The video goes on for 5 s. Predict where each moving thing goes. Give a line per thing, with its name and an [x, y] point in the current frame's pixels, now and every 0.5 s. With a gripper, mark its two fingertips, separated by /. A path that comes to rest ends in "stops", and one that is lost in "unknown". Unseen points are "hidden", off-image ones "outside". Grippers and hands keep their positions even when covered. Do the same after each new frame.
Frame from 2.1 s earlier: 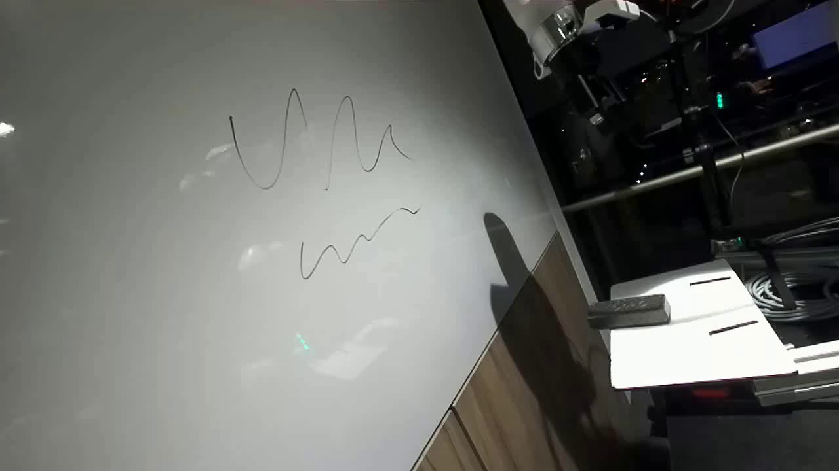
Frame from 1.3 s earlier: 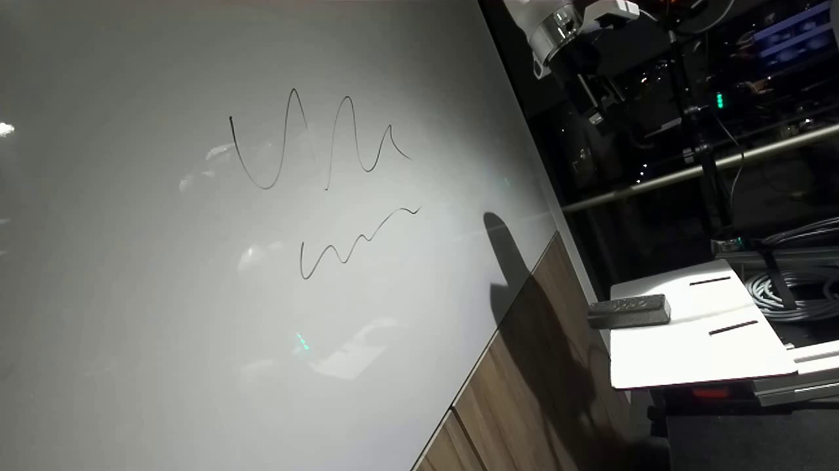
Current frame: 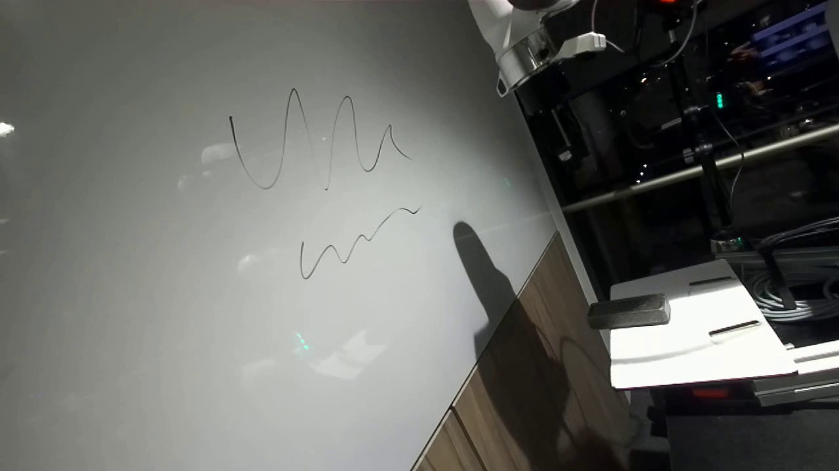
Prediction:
gripper: [585, 156]/[577, 170] [579, 212]/[571, 234] [609, 250]/[606, 279] [627, 267]/[624, 298] [627, 271]/[624, 301] [626, 278]/[624, 308] [624, 286]/[621, 316] [623, 297]/[621, 314] [622, 297]/[621, 313] [623, 285]/[621, 314] [631, 288]/[630, 318]

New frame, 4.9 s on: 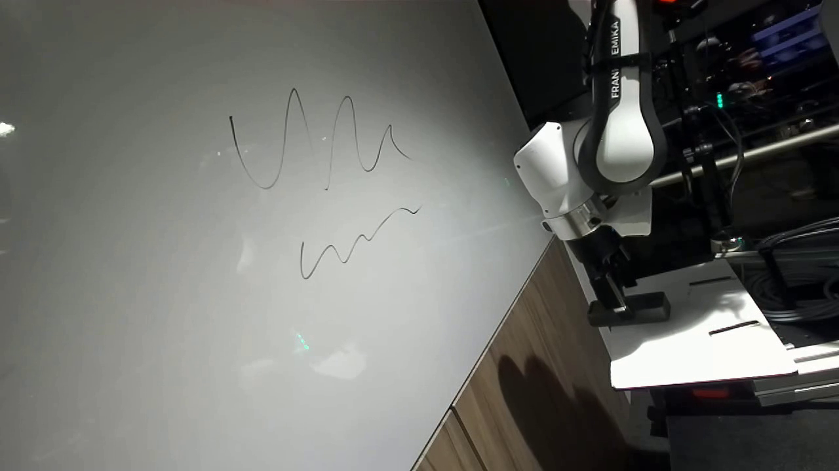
dark whiteboard eraser: [628, 309] [623, 306] [617, 304] [532, 260] [447, 217] [373, 183] [349, 185] [315, 162] [279, 131] [264, 124] [253, 121]
gripper: [630, 286]/[629, 317] [631, 303]/[633, 321] [620, 296]/[623, 316] [549, 230]/[550, 248] [455, 191]/[453, 209] [377, 173]/[373, 192] [360, 182]/[356, 202] [329, 155]/[324, 177] [291, 120]/[283, 144] [278, 114]/[270, 138] [271, 114]/[261, 137]

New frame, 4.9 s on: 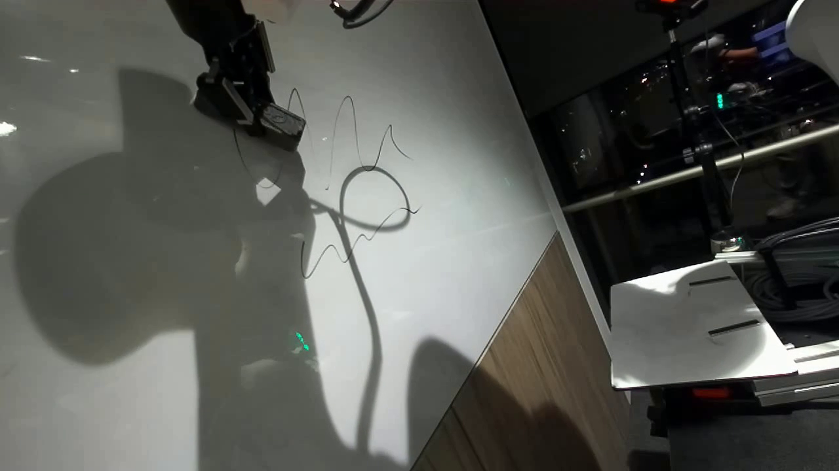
dark whiteboard eraser: [250, 116] [271, 147] [279, 171] [298, 144] [318, 116] [337, 89] [362, 74] [362, 88] [352, 114] [327, 150] [296, 186]
gripper: [268, 109]/[258, 133] [288, 141]/[279, 163] [296, 167]/[287, 189] [292, 185]/[284, 208] [315, 150]/[309, 171] [350, 85]/[342, 102] [377, 66]/[370, 81] [382, 81]/[374, 95] [374, 103]/[366, 118] [344, 149]/[335, 167] [315, 184]/[305, 204]

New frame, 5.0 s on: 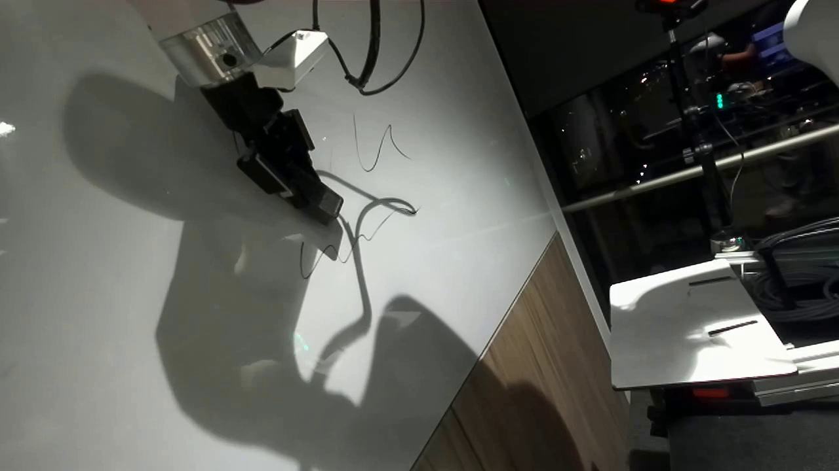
dark whiteboard eraser: [296, 186] [257, 189] [260, 115] [279, 92] [307, 109] [343, 123] [397, 127] [409, 127] [397, 130] [369, 144] [340, 159]
gripper: [315, 184]/[305, 204] [277, 188]/[265, 209] [278, 111]/[269, 128] [294, 88]/[285, 102] [311, 108]/[301, 123] [355, 126]/[346, 139] [414, 130]/[406, 142] [420, 129]/[411, 140] [407, 131]/[397, 142] [381, 141]/[371, 153] [352, 158]/[341, 170]

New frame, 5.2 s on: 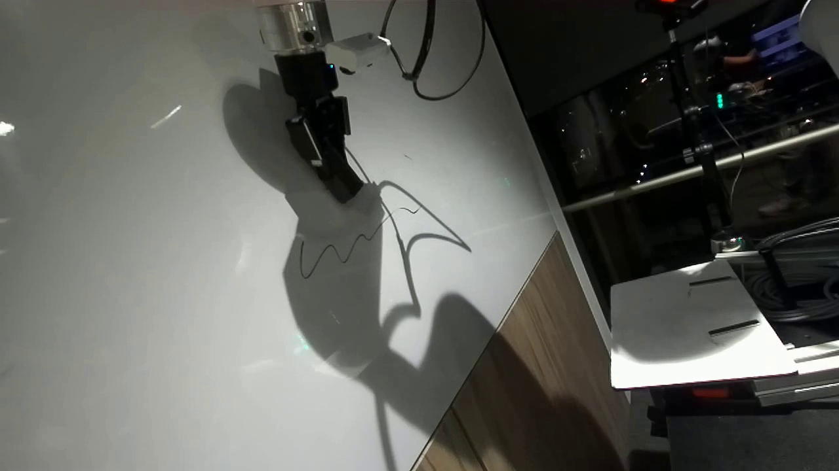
dark whiteboard eraser: [329, 165] [297, 196] [298, 214] [326, 202] [367, 173] [408, 143] [416, 138] [408, 145] [405, 161] [404, 182] [397, 193]
gripper: [340, 165]/[328, 178] [305, 197]/[290, 213] [310, 221]/[297, 240] [337, 193]/[325, 210] [389, 140]/[379, 153] [429, 130]/[420, 141] [420, 140]/[411, 151] [414, 147]/[405, 158] [411, 159]/[402, 170] [412, 184]/[403, 196] [410, 192]/[401, 204]

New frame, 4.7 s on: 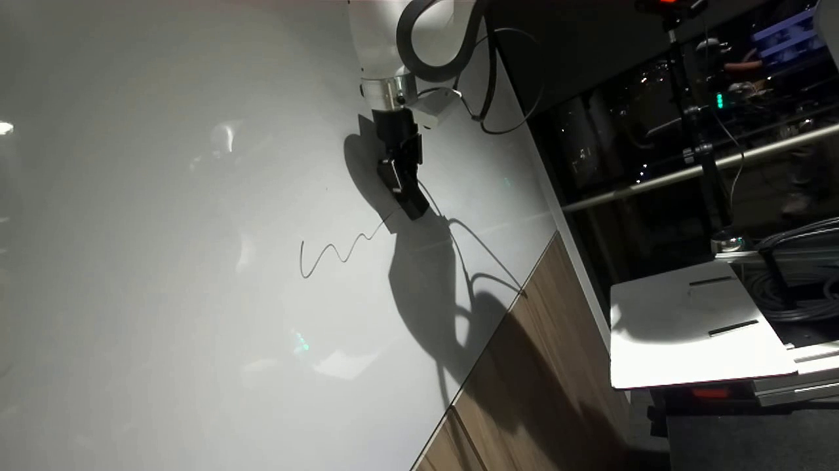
dark whiteboard eraser: [404, 188] [394, 196] [384, 203] [361, 222] [338, 242] [314, 262] [305, 271] [283, 297] [289, 301] [308, 283] [345, 248]
gripper: [412, 188]/[403, 200] [407, 193]/[399, 206] [392, 202]/[383, 216] [370, 219]/[360, 234] [348, 239]/[338, 256] [325, 257]/[314, 278] [318, 264]/[309, 287] [297, 289]/[290, 317] [301, 296]/[295, 324] [319, 274]/[313, 299] [355, 230]/[349, 251]

